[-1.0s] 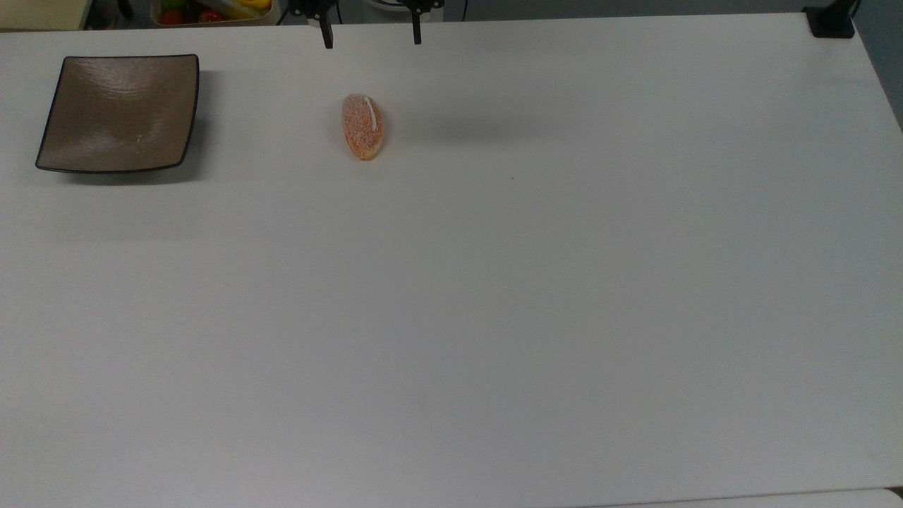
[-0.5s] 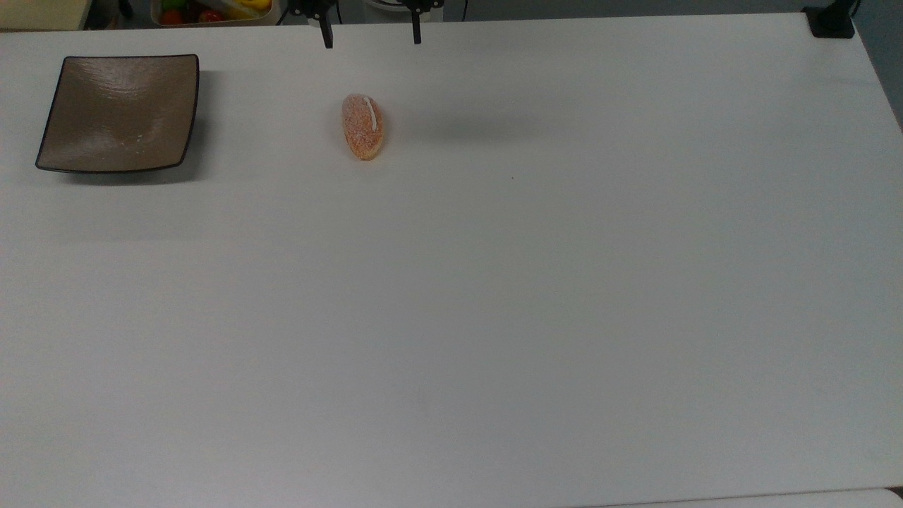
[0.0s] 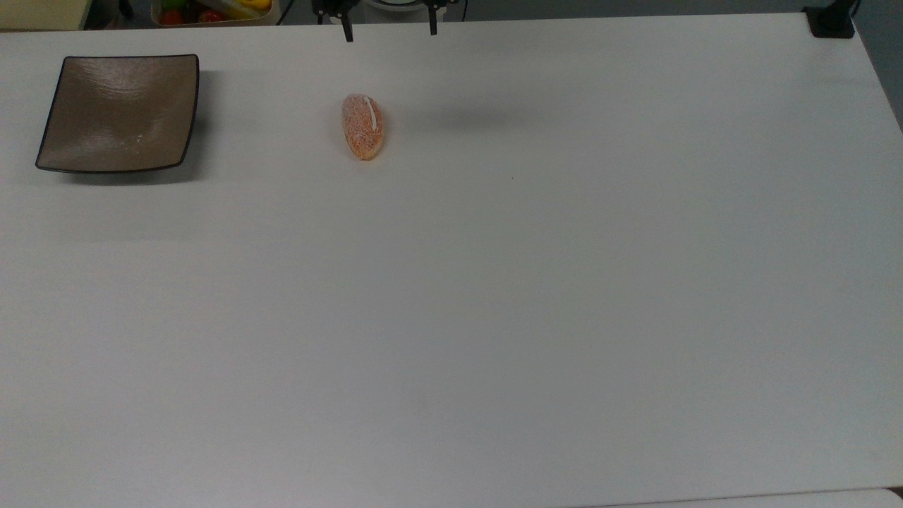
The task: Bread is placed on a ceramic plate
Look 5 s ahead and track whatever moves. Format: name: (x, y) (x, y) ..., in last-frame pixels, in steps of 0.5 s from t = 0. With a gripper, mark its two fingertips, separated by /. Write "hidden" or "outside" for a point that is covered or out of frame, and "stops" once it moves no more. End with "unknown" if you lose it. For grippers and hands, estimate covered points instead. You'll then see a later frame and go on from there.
oval bread roll: (363, 127) (363, 127) (363, 127) (363, 127) (363, 127) (363, 127) (367, 126) (365, 113) (340, 64) (264, 35) (167, 60)
gripper: (354, 36)/(429, 29) (380, 22)/(448, 10) (374, 26)/(436, 12) (363, 71)/(419, 60) (346, 118)/(401, 111) (342, 127)/(396, 121) (357, 132)/(381, 129) (360, 122)/(373, 120) (339, 68)/(354, 66) (269, 38)/(285, 35) (163, 61)/(179, 58)

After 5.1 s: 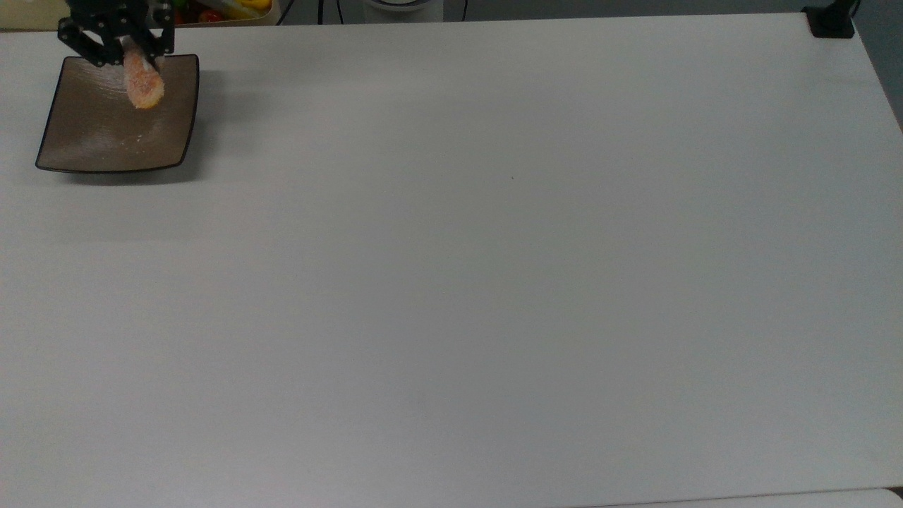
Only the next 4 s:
oval bread roll: (140, 72) (126, 100) (120, 120) (133, 121) stops
gripper: (143, 80)/(159, 77) (121, 115)/(135, 112) (118, 126)/(136, 123) (96, 125)/(152, 115) (93, 108)/(157, 94) (107, 48)/(187, 45) outside (325, 8)/(402, 8) (332, 32)/(411, 31)

